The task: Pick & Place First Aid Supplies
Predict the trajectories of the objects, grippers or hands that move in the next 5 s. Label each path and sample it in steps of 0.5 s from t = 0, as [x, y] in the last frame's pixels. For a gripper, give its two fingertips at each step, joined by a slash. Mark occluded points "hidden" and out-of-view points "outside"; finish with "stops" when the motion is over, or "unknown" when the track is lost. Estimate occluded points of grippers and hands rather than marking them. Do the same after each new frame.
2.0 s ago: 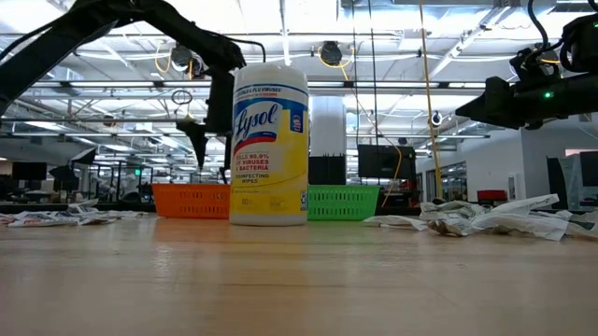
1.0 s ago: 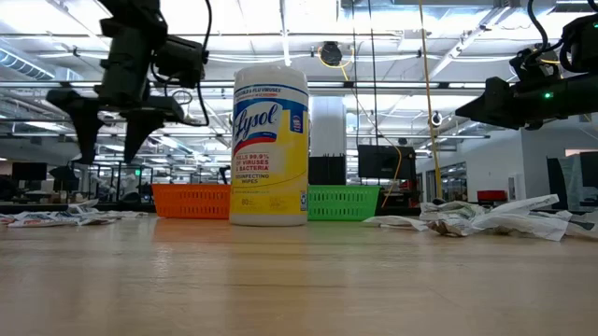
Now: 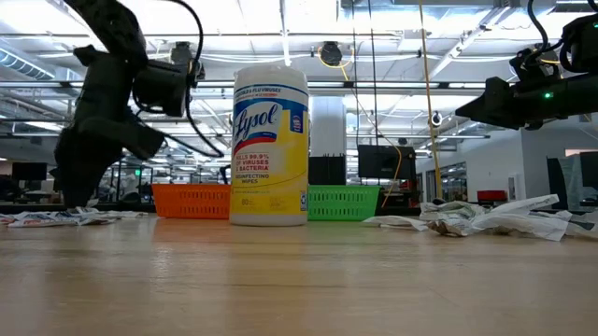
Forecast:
small white first aid packet: [72, 213] [71, 214] [70, 213] [76, 187] [100, 162] [147, 160] hidden hidden hidden hidden hidden
robot's left gripper: [69, 208]/[77, 208] [72, 223]/[72, 226] [72, 222]/[72, 222] [83, 190]/[83, 190] [95, 160]/[95, 160] [151, 160]/[152, 160] [199, 166]/[199, 166] [215, 183]/[215, 183] [221, 196]/[222, 196] [215, 187]/[230, 187] [197, 172]/[220, 172]

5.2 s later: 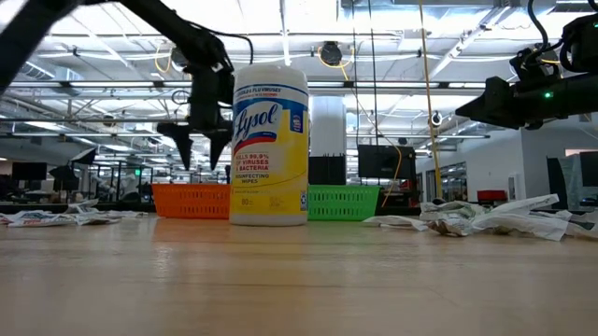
printed bandage packet: [42, 222] [42, 222] [42, 222] [42, 222] [39, 222] [49, 211] [79, 182] [121, 164] [173, 165] [198, 166] hidden
robot's left gripper: [186, 170]/[210, 170] [108, 168]/[143, 171] [35, 173]/[75, 177] [26, 222]/[65, 224] [31, 230]/[42, 230] [52, 213]/[53, 213] [88, 171]/[88, 171] [126, 160]/[126, 160] [181, 161]/[181, 161] [207, 169]/[207, 169] [211, 190]/[212, 190]

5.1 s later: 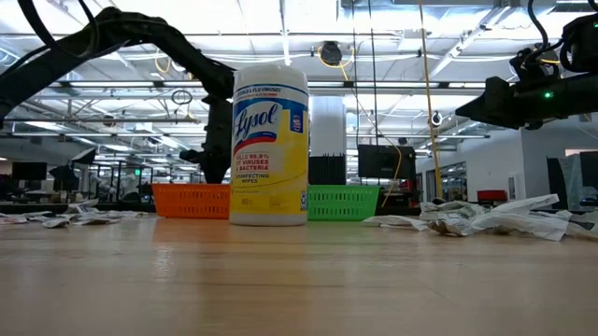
white bandage packet: [64, 217] [64, 217] [64, 217] [64, 217] [64, 217] [64, 217] [64, 217] [61, 217] [86, 177] [131, 172] [176, 167]
robot's left gripper: [211, 191]/[214, 191] [203, 186]/[220, 186] [191, 172]/[210, 172] [148, 161]/[171, 162] [69, 163]/[96, 165] [52, 200]/[80, 203] [56, 222]/[82, 223] [64, 222]/[66, 222] [88, 182]/[89, 182] [116, 158]/[116, 158] [179, 161]/[179, 161]

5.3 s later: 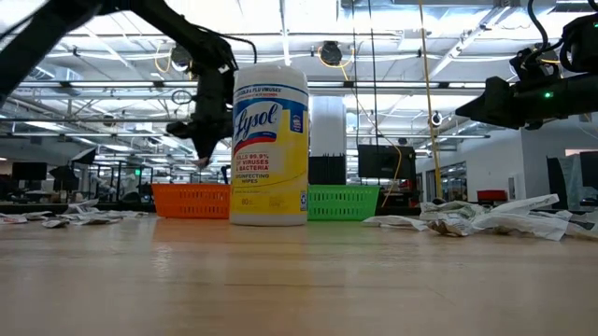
white bandage packet: [203, 163] [219, 180] hidden hidden hidden hidden hidden hidden hidden hidden hidden
crumpled white packet: [122, 214] [122, 214] [122, 214] [122, 214] [122, 214] [122, 214] [122, 214] [122, 214] [126, 202] [129, 189] [157, 169]
robot's left gripper: [203, 165]/[203, 165] [222, 182]/[222, 182] [229, 194]/[232, 193] [221, 191]/[237, 190] [207, 173]/[229, 171] [161, 169]/[185, 169] [130, 182]/[151, 182] [123, 212]/[140, 215] [124, 216]/[131, 218] [136, 189]/[137, 190] [163, 170]/[164, 170]

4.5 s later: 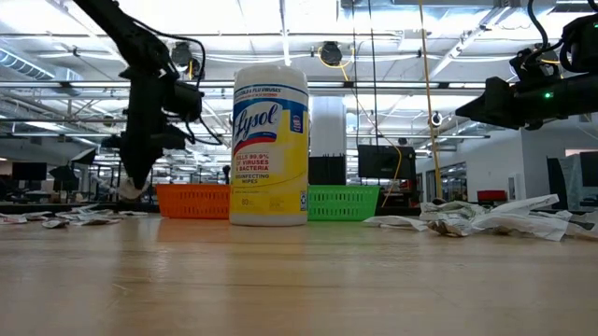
crumpled white packet: [129, 189] [157, 169] [199, 177] hidden hidden hidden hidden hidden hidden hidden hidden
robot's left gripper: [136, 189]/[137, 190] [163, 170]/[164, 170] [205, 176]/[206, 176] [216, 186]/[220, 186] [204, 182]/[222, 184] [194, 169]/[217, 170] [159, 172]/[184, 174] [124, 177]/[152, 179] [125, 200]/[153, 203] [125, 203]/[151, 208] [124, 206]/[149, 211]

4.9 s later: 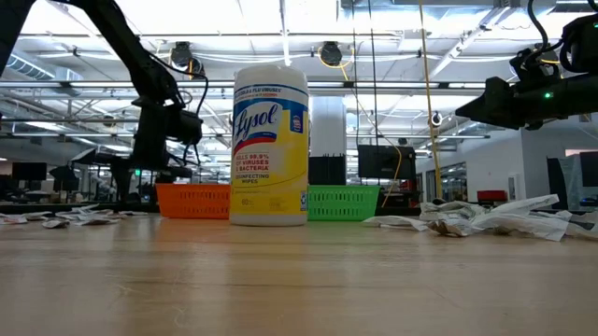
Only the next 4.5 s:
small flat white packet: [135, 214] [135, 214] [135, 214] [135, 214] [135, 214] [135, 214] [136, 213] [145, 198] [159, 179] [206, 178]
robot's left gripper: [125, 206]/[150, 210] [116, 209]/[138, 217] [120, 204]/[138, 211] [119, 200]/[139, 204] [127, 204]/[144, 205] [121, 215]/[134, 216] [126, 219]/[127, 219] [138, 195]/[139, 195] [155, 181]/[156, 181] [203, 180]/[203, 180]

